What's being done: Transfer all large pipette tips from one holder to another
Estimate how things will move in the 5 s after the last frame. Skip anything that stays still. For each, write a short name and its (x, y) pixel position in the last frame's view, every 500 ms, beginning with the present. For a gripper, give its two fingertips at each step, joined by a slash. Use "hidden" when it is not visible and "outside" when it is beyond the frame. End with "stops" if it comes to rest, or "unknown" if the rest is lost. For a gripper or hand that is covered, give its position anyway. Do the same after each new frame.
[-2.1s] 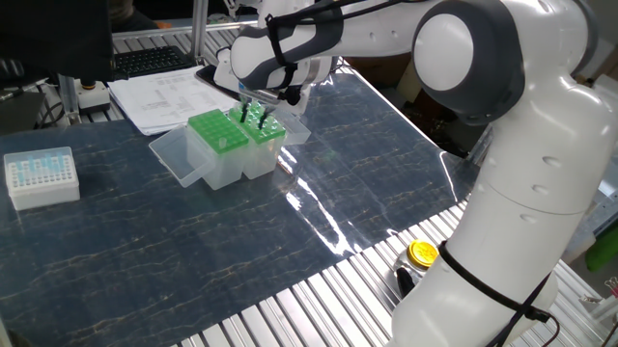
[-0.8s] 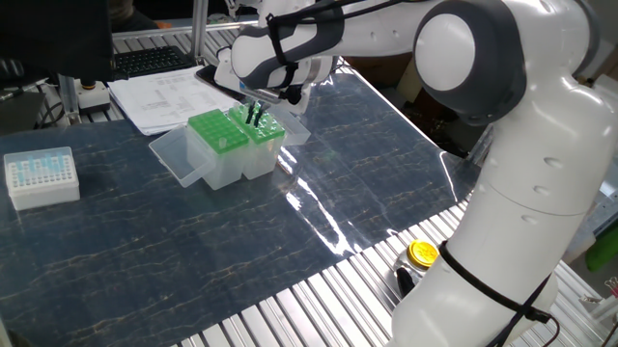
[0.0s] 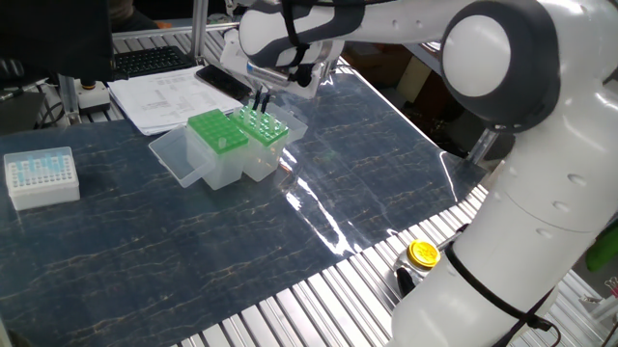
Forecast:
large clear pipette tip: (254, 134) (254, 129) (254, 121) (256, 109) (256, 102) (256, 98) (246, 99) (239, 100) (230, 101) (224, 101) (220, 101)
gripper: (260, 112)/(257, 112) (258, 109)/(256, 108) (258, 92)/(255, 91) (260, 82)/(258, 81) (261, 77)/(258, 76) (259, 73)/(256, 72) (251, 73)/(248, 72) (242, 75)/(239, 73) (232, 76)/(230, 74) (226, 75)/(223, 73) (222, 75)/(219, 73)

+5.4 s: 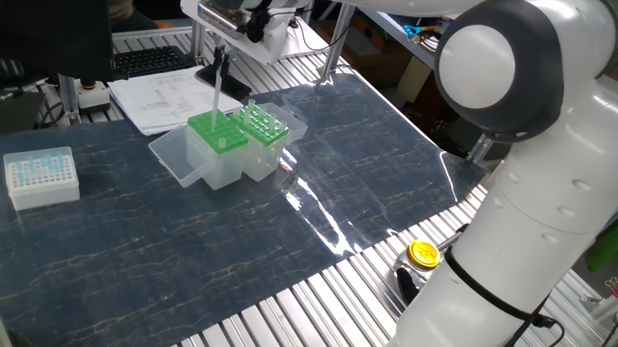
large clear pipette tip: (216, 100) (214, 101) (214, 103) (215, 105) (215, 109) (215, 113) (215, 117) (215, 121) (215, 154) stops
gripper: (220, 75)/(217, 74) (219, 76)/(216, 75) (219, 78)/(216, 77) (218, 81)/(216, 79) (218, 82)/(216, 80) (220, 88)/(217, 87) (221, 94)/(218, 92) (221, 94)/(218, 92) (221, 94)/(218, 92) (222, 95)/(217, 92) (243, 106)/(208, 89)

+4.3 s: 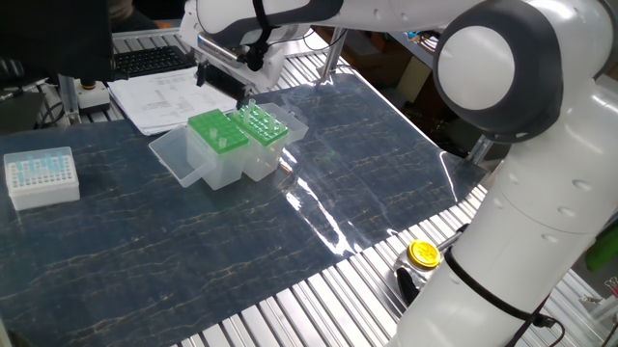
gripper: (221, 94)/(218, 92) (239, 107)/(204, 88) (245, 106)/(210, 90) (252, 107)/(216, 94) (258, 108)/(223, 97) (260, 111)/(225, 102) (260, 117)/(225, 109) stops

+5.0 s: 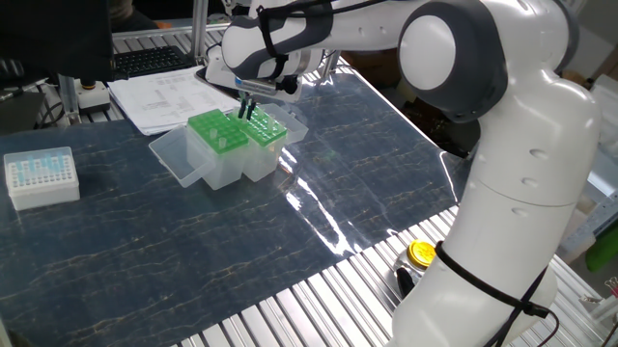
large clear pipette tip: (243, 139) (243, 139) (244, 140) (246, 137) (246, 137) (247, 132) (250, 124) (251, 117) (251, 105) (251, 100) (251, 92)
gripper: (260, 120)/(226, 113) (246, 119)/(244, 118) (248, 118)/(245, 118) (251, 113)/(249, 113) (251, 114)/(249, 113) (252, 106)/(250, 105) (255, 96)/(253, 96) (255, 89)/(252, 89) (253, 78)/(251, 77) (253, 74)/(251, 73) (254, 64)/(252, 63)

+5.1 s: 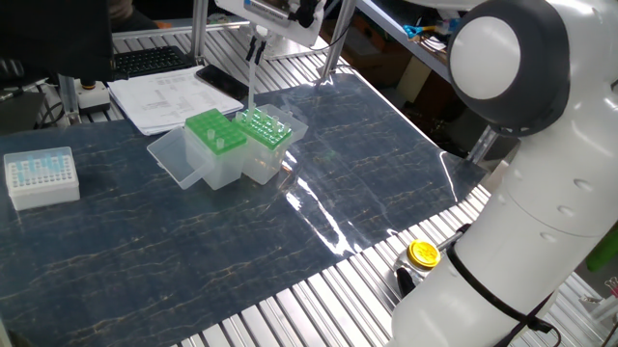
large clear pipette tip: (251, 91) (248, 90) (239, 89) (228, 88) (217, 88) (210, 89) (206, 91) (203, 93) stops
gripper: (254, 63)/(251, 62) (251, 62)/(248, 61) (241, 62)/(239, 61) (232, 60)/(229, 59) (222, 60)/(219, 58) (215, 62)/(213, 60) (212, 63)/(210, 61) (209, 64)/(207, 62) (207, 66)/(205, 64) stops

